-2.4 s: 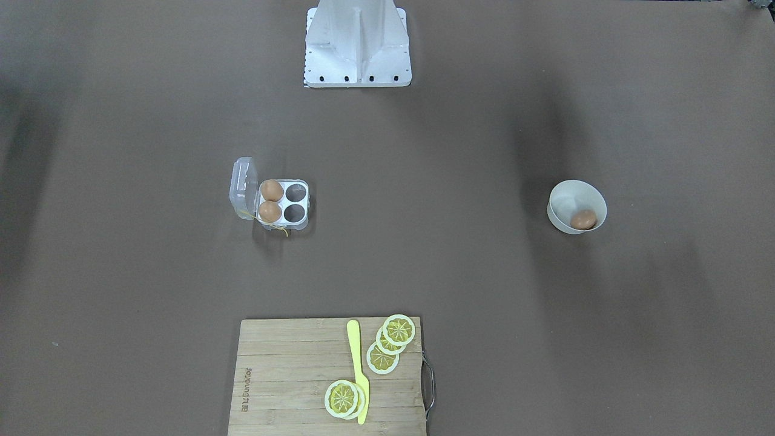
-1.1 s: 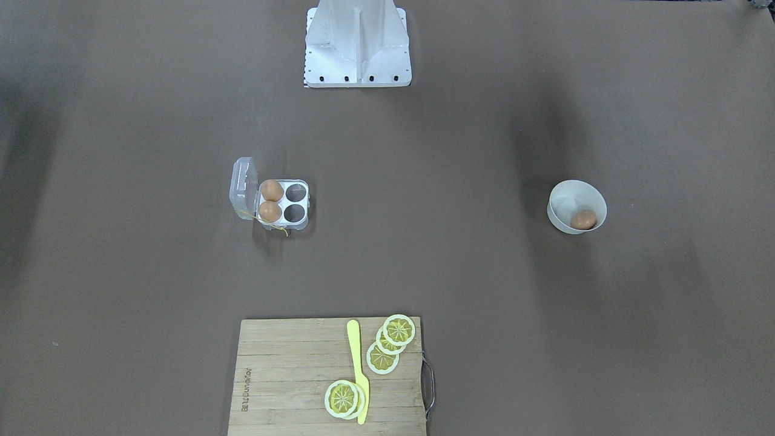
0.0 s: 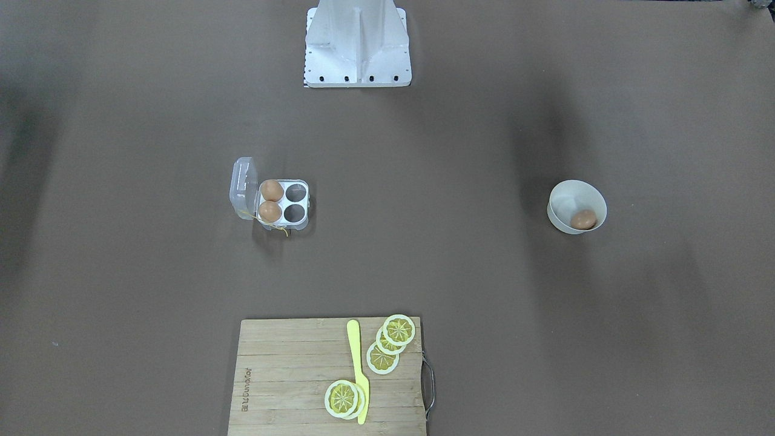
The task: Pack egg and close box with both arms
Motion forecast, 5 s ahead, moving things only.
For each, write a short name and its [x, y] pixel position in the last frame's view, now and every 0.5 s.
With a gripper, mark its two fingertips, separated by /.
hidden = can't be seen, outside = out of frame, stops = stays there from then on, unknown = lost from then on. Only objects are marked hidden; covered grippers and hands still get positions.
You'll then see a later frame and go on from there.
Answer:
robot's left gripper: outside outside outside/[755, 159] [694, 183]/[653, 186] [636, 194]/[597, 198] [613, 199]/[577, 202] [601, 205]/[567, 207] [599, 207]/[566, 210] [594, 211]/[561, 214] stops

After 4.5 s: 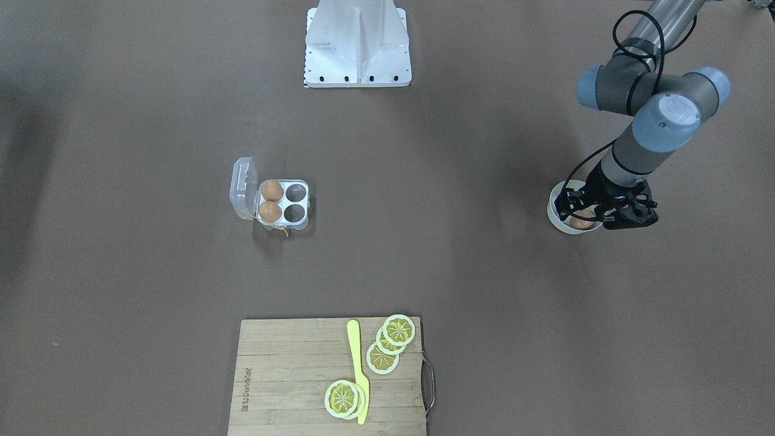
brown egg: [584, 219] [584, 219] [584, 219] [583, 220] [582, 222] [581, 223] [581, 223] [580, 223] [584, 215] [590, 203] [570, 194]
robot's left gripper: [594, 215]/[561, 217] [595, 217]/[562, 219] [594, 217]/[564, 219] [590, 218]/[567, 220] [590, 217]/[567, 219] [591, 217]/[564, 219] [589, 219]/[562, 221] [588, 221]/[562, 222] [585, 224]/[565, 225] [596, 204]/[575, 205] [584, 191]/[564, 189]

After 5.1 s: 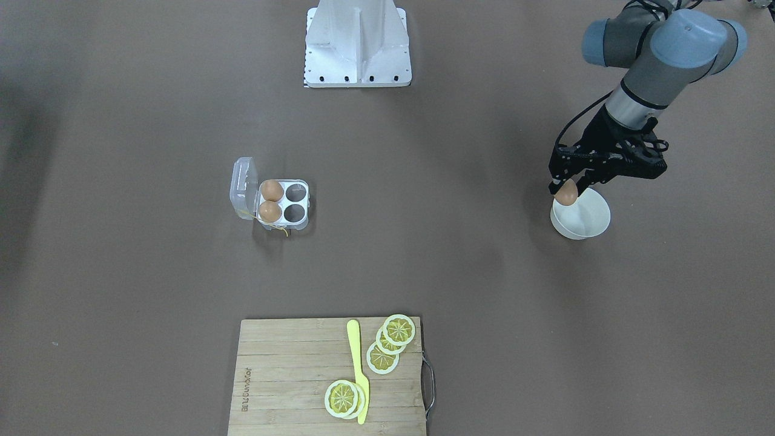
brown egg: [566, 193] [465, 191] [375, 190] [314, 189] [292, 195] [290, 197] [291, 194] stops
robot's left gripper: [573, 194]/[553, 192] [472, 202]/[451, 198] [381, 186]/[360, 181] [323, 193]/[301, 188] [301, 199]/[278, 194] [299, 201]/[277, 196] [308, 199]/[286, 194] [302, 195]/[279, 189] [303, 193]/[278, 186] [310, 187]/[267, 175] [332, 191]/[288, 177]

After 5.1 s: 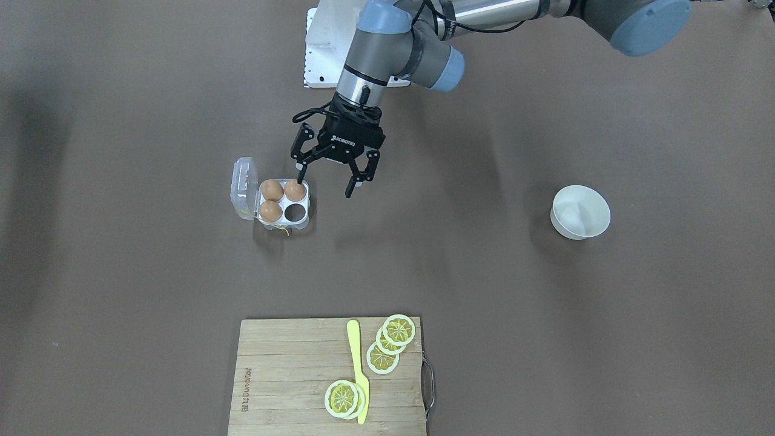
robot's left gripper: [346, 196]/[302, 183] [412, 218]/[365, 211] [467, 226]/[417, 220] [478, 228]/[428, 222] [485, 230]/[435, 225] [490, 229]/[441, 225] [508, 229]/[459, 225] [610, 236]/[560, 233] [773, 223]/[716, 218] outside/[763, 210] outside
robot's right gripper: outside [4, 161]/outside [123, 192]/[122, 192] [211, 195]/[211, 195] [257, 190]/[257, 190] [289, 190]/[289, 190] [277, 206]/[264, 208] [176, 244]/[130, 248] [18, 239]/outside outside outside

